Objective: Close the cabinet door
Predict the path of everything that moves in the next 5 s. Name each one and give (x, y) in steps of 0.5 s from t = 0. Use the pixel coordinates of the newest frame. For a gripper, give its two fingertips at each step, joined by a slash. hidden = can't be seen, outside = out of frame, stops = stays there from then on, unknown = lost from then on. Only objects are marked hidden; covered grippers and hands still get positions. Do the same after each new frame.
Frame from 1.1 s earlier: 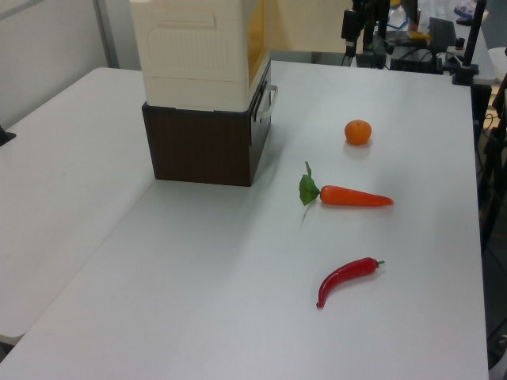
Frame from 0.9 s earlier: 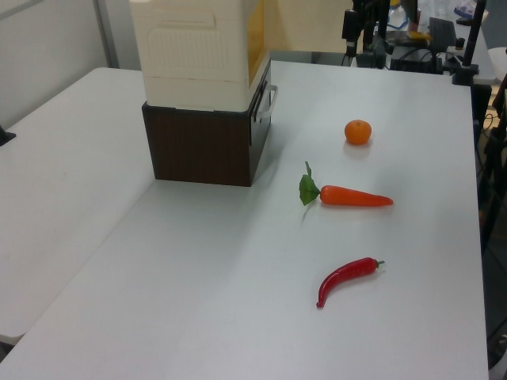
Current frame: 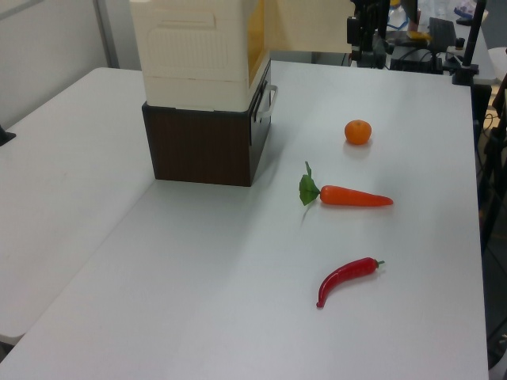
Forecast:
cream cabinet door: (315, 21) (315, 21) (315, 21) (315, 21) (315, 21) (303, 30) (268, 36) (258, 36) stops
gripper: (366, 50)/(355, 60) (382, 54)/(382, 56) (407, 32)/(408, 33) (396, 14)/(398, 16) (368, 21)/(370, 23) (340, 34)/(340, 34) (321, 47)/(321, 48) (303, 60)/(303, 61) (277, 64)/(277, 64) (252, 59)/(252, 59) (253, 61)/(252, 61)

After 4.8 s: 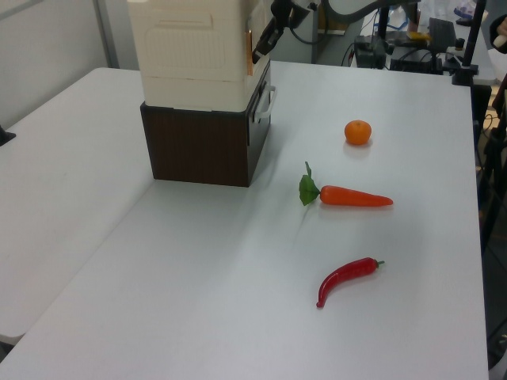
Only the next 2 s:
gripper: (250, 59)/(250, 60) (273, 81)/(273, 81) (326, 79)/(325, 80) (366, 57)/(355, 67) (379, 45)/(365, 57)

